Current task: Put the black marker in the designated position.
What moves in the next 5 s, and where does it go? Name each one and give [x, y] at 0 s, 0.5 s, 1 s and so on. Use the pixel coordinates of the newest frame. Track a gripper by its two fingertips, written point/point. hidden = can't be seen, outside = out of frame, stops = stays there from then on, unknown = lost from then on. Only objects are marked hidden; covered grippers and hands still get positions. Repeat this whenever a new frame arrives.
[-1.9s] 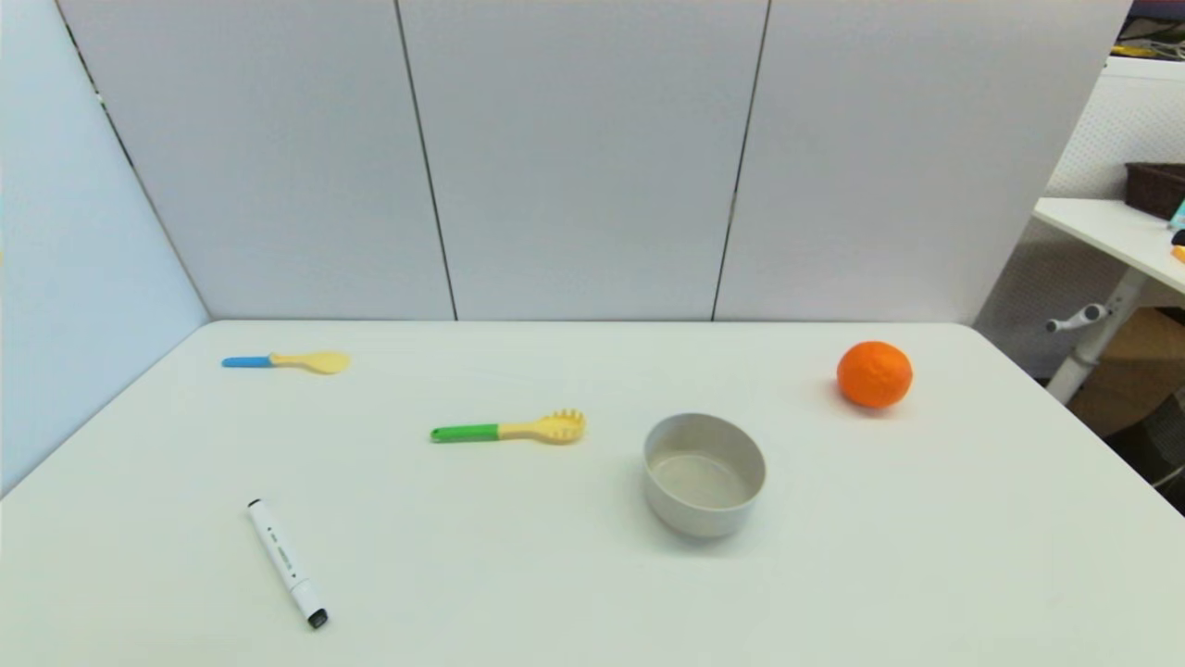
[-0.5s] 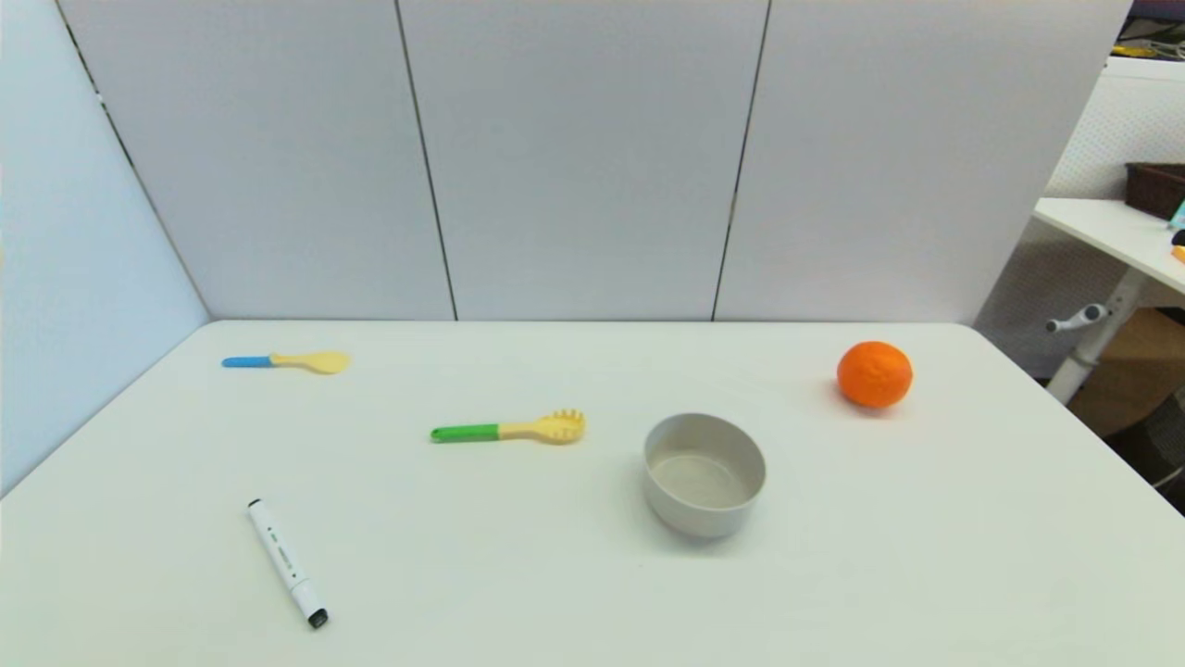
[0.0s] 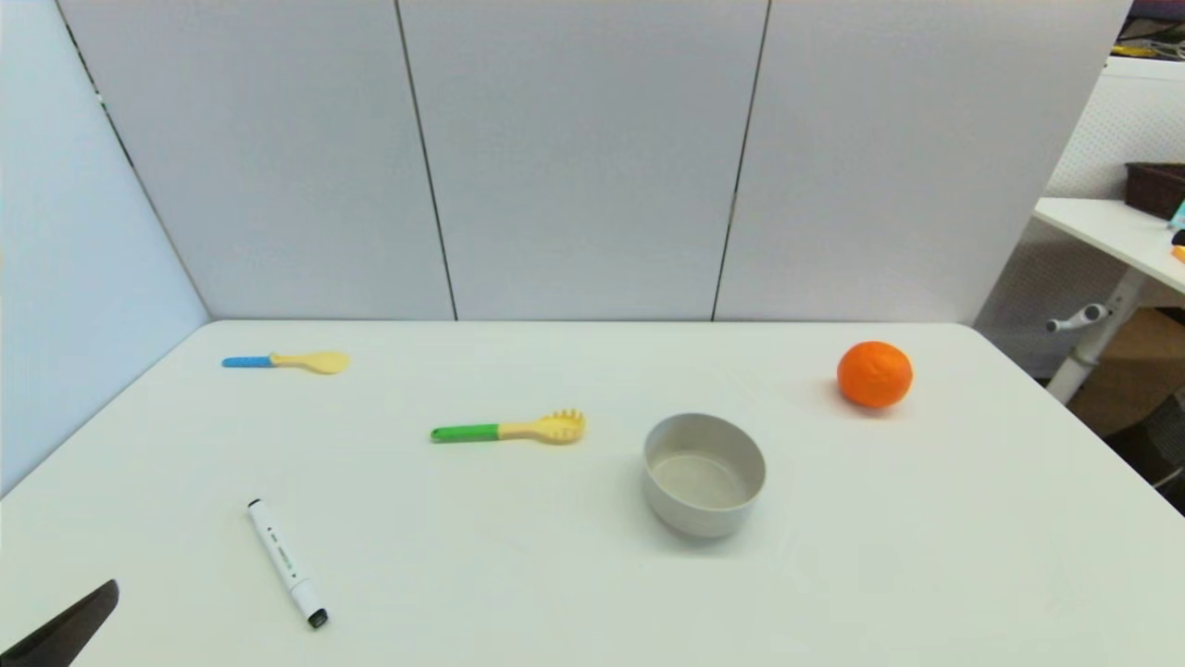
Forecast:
white marker with black ends: [287, 561] [287, 561] [287, 561] [287, 561] [287, 561] [287, 561] [287, 561] [287, 561] [287, 561] [284, 564] [317, 519]
robot's left gripper: outside/[114, 584] [127, 471]/[245, 482] [176, 500]/[301, 483] [195, 551]/[319, 514] [216, 556]/[335, 518] [220, 562]/[338, 523] [220, 566]/[338, 526] [221, 572]/[338, 533] [224, 573]/[340, 535] [266, 559]/[302, 548] [285, 535]/[298, 532]

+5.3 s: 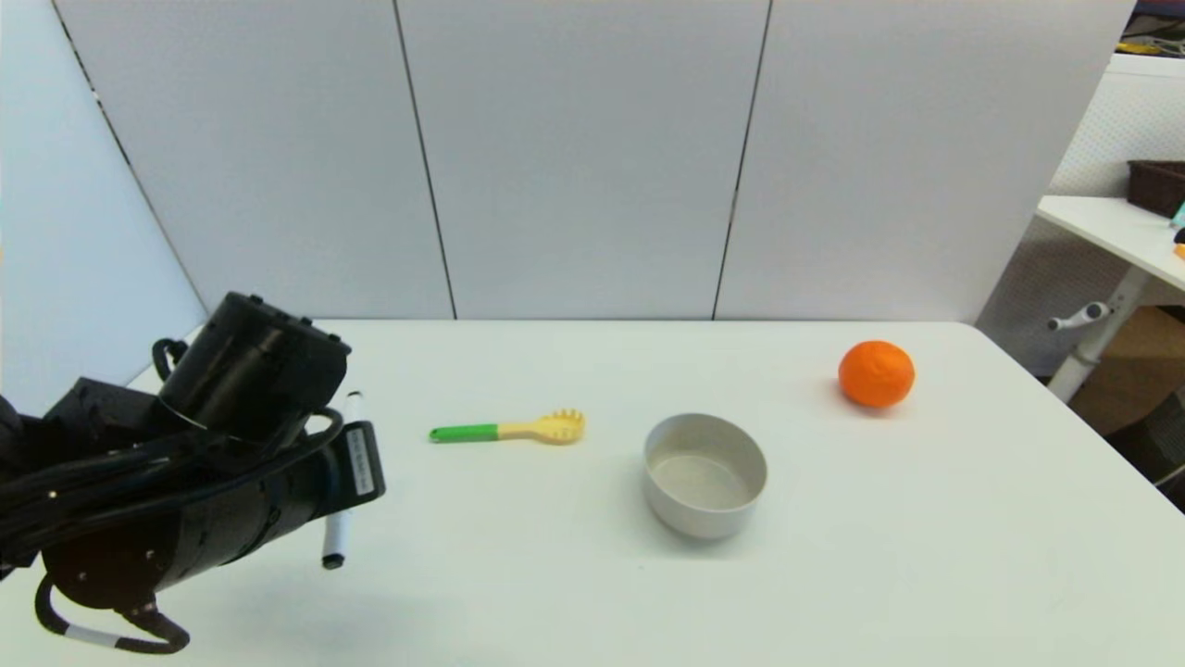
white marker with black ends: [344, 480] [530, 417] [726, 384] [802, 422] [826, 457] hidden hidden hidden hidden [839, 504] [910, 530]
robot's left gripper: [345, 462]/[357, 459] [556, 363]/[569, 361] [734, 364]/[749, 363] [831, 399]/[845, 398] [833, 439]/[845, 438] [826, 448]/[839, 447] [808, 452]/[820, 451] [805, 451]/[817, 450] [802, 444]/[813, 443] [781, 434]/[852, 429] [768, 405]/[874, 398]

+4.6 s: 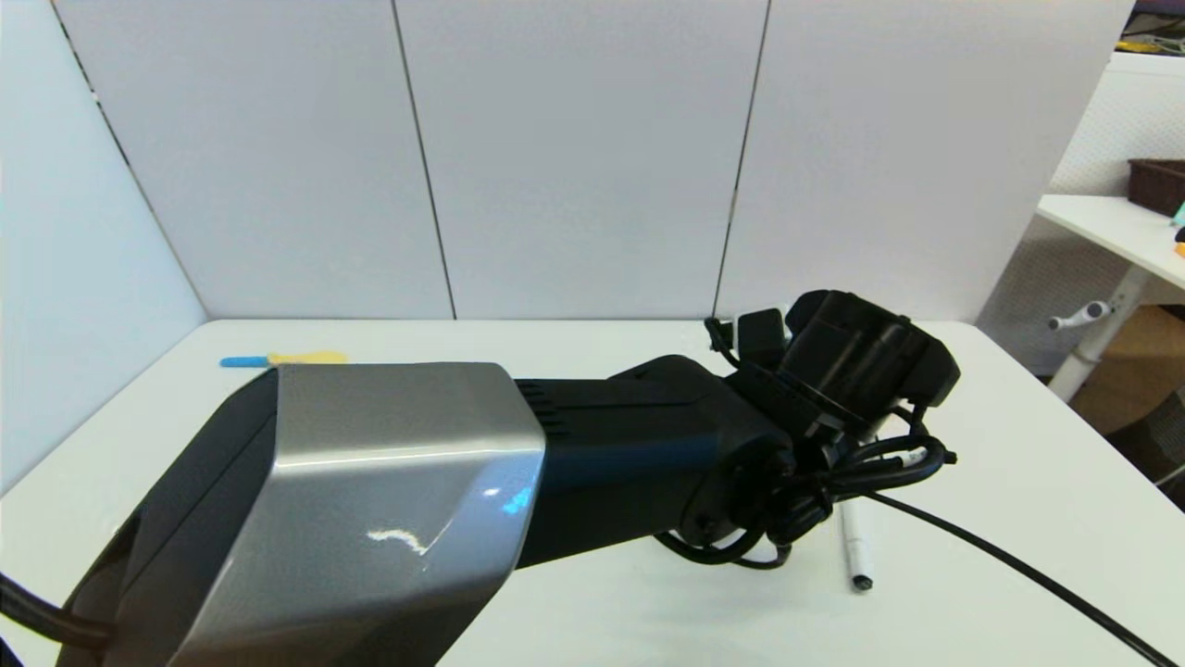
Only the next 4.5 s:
white marker with black ends: [850, 513] [925, 534] [935, 537] [941, 539] stops
robot's left gripper: [778, 432]/[858, 427] [760, 392]/[872, 385] [653, 320]/[788, 322] [381, 304]/[509, 328] [65, 334]/[199, 363] outside/[62, 505] outside outside outside outside

